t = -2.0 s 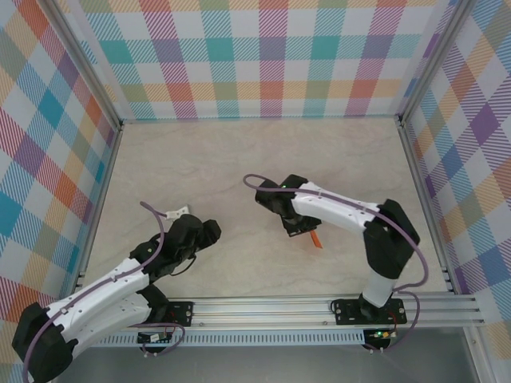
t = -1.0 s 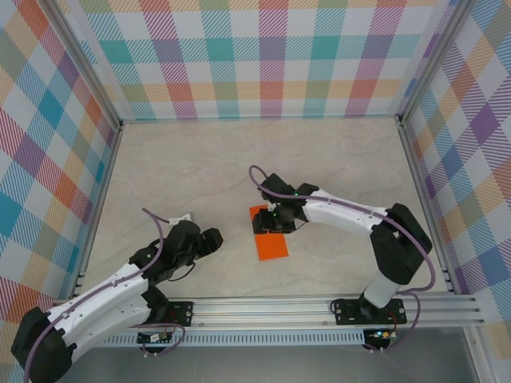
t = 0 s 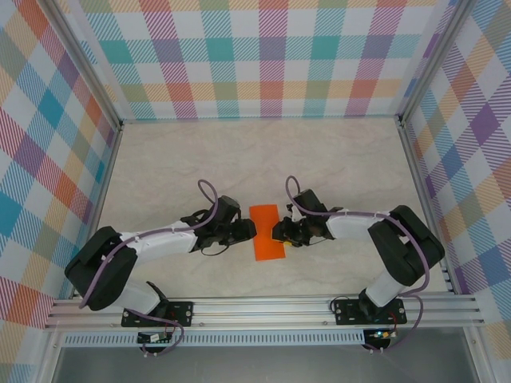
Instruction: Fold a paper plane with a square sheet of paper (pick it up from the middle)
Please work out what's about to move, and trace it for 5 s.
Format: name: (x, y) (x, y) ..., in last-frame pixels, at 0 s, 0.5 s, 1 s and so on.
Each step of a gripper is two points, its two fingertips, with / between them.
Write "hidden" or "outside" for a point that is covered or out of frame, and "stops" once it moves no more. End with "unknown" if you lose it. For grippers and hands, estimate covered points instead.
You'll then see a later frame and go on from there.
robot's left gripper: (242, 235)/(254, 232) (247, 237)/(257, 234) (245, 232)/(255, 229) (240, 228)/(251, 225) (239, 229)/(250, 225) (240, 230)/(250, 226) (241, 231)/(252, 228) (247, 237)/(254, 235) (256, 235)/(261, 234) stops
robot's right gripper: (272, 239)/(280, 242) (274, 243)/(283, 248) (278, 224)/(298, 233) (272, 217)/(296, 227) (272, 215)/(297, 226) (274, 222)/(298, 231) (280, 245)/(299, 249) (277, 250)/(290, 253) (275, 242)/(288, 246) (277, 241)/(289, 245) (276, 244)/(285, 248)

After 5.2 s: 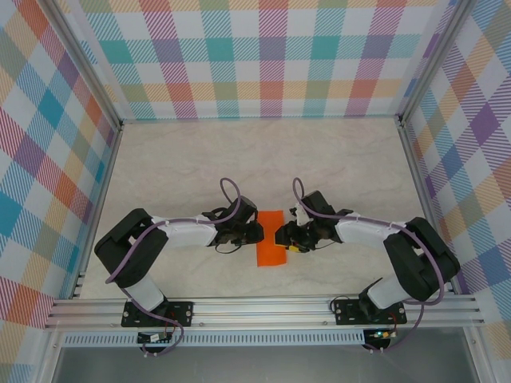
robot's left gripper: (257, 237)/(261, 236) (257, 237)/(262, 236) (251, 240)/(263, 242) (268, 260)/(283, 276) (268, 255)/(280, 268) (269, 257)/(271, 259) (267, 257)/(267, 257) (262, 254)/(262, 254) (260, 252)/(260, 252) (256, 248)/(256, 248) (254, 249)/(254, 249)
robot's right gripper: (275, 244)/(284, 247) (273, 238)/(281, 242) (277, 238)/(280, 240) (276, 239)/(279, 240) (276, 239)/(279, 240) (276, 239)/(280, 241) (278, 237)/(285, 240) (275, 224)/(277, 225) (271, 225)/(273, 226) stops

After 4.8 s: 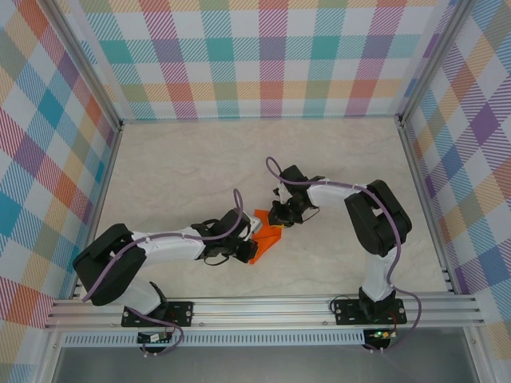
robot's right gripper: (270, 226)/(273, 226) (270, 226)/(273, 227) (269, 226)/(272, 227) (269, 226)/(272, 227) (271, 221)/(276, 222) (266, 238)/(268, 238) (262, 241)/(263, 242) (262, 244)/(265, 244) (268, 240)/(270, 241) (271, 235)/(273, 236) (273, 236)/(275, 237)

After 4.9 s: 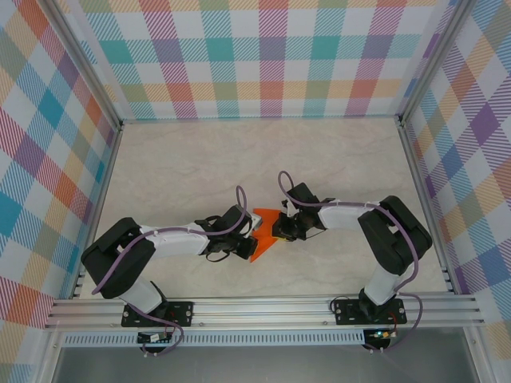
robot's left gripper: (253, 247)/(253, 247) (253, 247)/(253, 247) (253, 247)/(253, 247) (253, 247)/(253, 247) (247, 244)/(253, 247) (247, 239)/(253, 240) (255, 253)/(260, 254) (259, 249)/(264, 250) (259, 253)/(263, 254) (255, 254)/(259, 255) (251, 257)/(256, 257)

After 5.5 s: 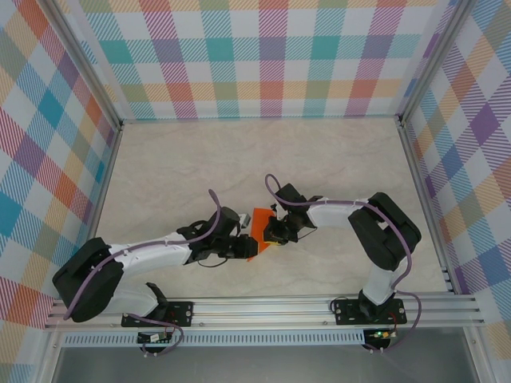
robot's left gripper: (252, 250)/(257, 250) (258, 252)/(262, 251) (254, 255)/(258, 253) (252, 253)/(257, 251) (254, 257)/(260, 255) (243, 261)/(249, 259) (255, 252)/(261, 250) (249, 260)/(255, 258) (244, 255)/(251, 254) (251, 251)/(253, 251) (252, 250)/(252, 250)

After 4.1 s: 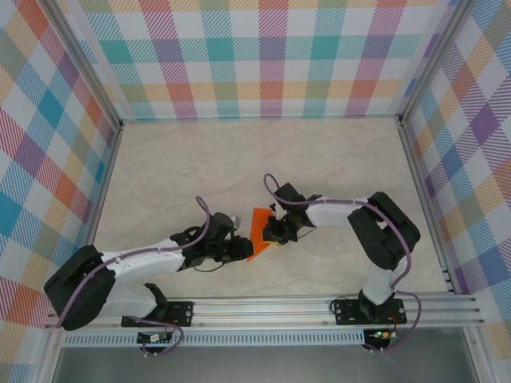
robot's left gripper: (247, 252)/(253, 251) (252, 250)/(253, 250) (252, 250)/(252, 250) (252, 250)/(252, 250) (252, 250)/(252, 250) (252, 250)/(252, 250) (253, 250)/(253, 250) (254, 249)/(254, 249) (254, 248)/(255, 248) (253, 248)/(255, 248) (257, 244)/(259, 244)
robot's right gripper: (265, 241)/(268, 242) (266, 240)/(268, 241) (264, 237)/(266, 237) (260, 250)/(262, 250) (258, 249)/(259, 249) (258, 248)/(260, 249) (261, 242)/(264, 243) (273, 234)/(275, 235) (280, 226)/(283, 227) (266, 236)/(269, 237) (266, 237)/(268, 238)

